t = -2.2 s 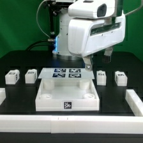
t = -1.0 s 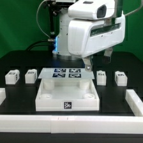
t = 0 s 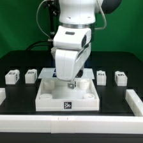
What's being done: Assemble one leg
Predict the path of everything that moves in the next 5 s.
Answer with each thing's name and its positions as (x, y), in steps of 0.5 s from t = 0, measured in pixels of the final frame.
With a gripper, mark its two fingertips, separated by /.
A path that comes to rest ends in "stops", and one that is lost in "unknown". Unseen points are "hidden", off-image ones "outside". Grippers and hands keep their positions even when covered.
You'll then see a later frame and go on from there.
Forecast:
white square tabletop: (67, 94) (67, 94) (67, 94) (67, 94) (67, 94) (70, 94) (75, 95) (79, 97) (94, 101) (102, 103) (101, 104)
gripper: (72, 87)/(78, 76) (72, 77)/(74, 69) (69, 76)/(70, 68) (69, 83)/(68, 76) (68, 85)/(68, 77) (68, 82)/(68, 80) (68, 81)/(68, 81) (79, 86)/(79, 85) (95, 91)/(94, 91) (98, 92)/(98, 91) (99, 96)/(97, 88)

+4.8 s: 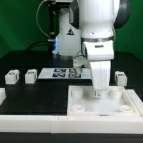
gripper: (98, 95)/(96, 89) (100, 96)/(98, 87) (98, 81)/(98, 74) (96, 75)/(98, 70) (93, 75)/(107, 71) (107, 74)/(127, 71) (112, 74)/(133, 71) (116, 72)/(136, 71) (112, 76)/(131, 75) (112, 80)/(131, 79) (117, 80)/(126, 79)

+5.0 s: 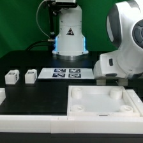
white table leg with tags: (122, 78) (121, 72) (118, 69) (115, 66) (113, 63) (115, 66) (118, 68) (124, 72) (120, 77) (124, 86) (129, 91)
gripper: (117, 80)/(126, 79) (117, 76)/(125, 76) (116, 60)/(125, 60) (119, 65)/(128, 64) (109, 61)/(119, 60) (100, 60)/(111, 59) (113, 65)/(124, 64) (118, 68)/(130, 67) (114, 72)/(126, 71) (117, 80)/(130, 79) (123, 86)/(135, 85)

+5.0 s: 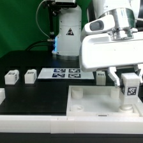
white table leg with tags: (129, 91) (127, 95) (126, 96) (126, 95) (126, 95) (126, 95) (126, 95) (127, 95) (127, 95) stops
gripper: (123, 86)/(135, 85) (120, 91)/(132, 90) (115, 93)/(137, 91) (110, 92)/(136, 89) (111, 88)/(138, 84) (108, 87)/(135, 81) (113, 88)/(139, 83) (120, 87)/(132, 84) (122, 85)/(136, 87) (127, 84)/(136, 89) (123, 84)/(142, 90)

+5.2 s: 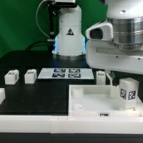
gripper: (118, 85)/outside (118, 90)/outside (121, 90)/(141, 85) (122, 89)/(135, 87) (124, 88)/(136, 91) (128, 88)/(138, 92) (117, 87)/outside (116, 91)/(142, 86) (120, 91)/(138, 87) (121, 90)/(134, 89) (125, 89)/(137, 91)

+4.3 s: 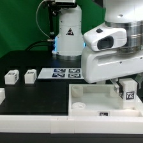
gripper: (122, 91)/(133, 88) (123, 88)/(136, 89) (127, 89)/(137, 94) (125, 88)/(141, 96) (116, 90)/outside (117, 91)/(142, 87) (121, 91)/(136, 88) (122, 90)/(135, 89) (121, 88)/(133, 91) (124, 88)/(132, 92) (118, 87)/(140, 94)

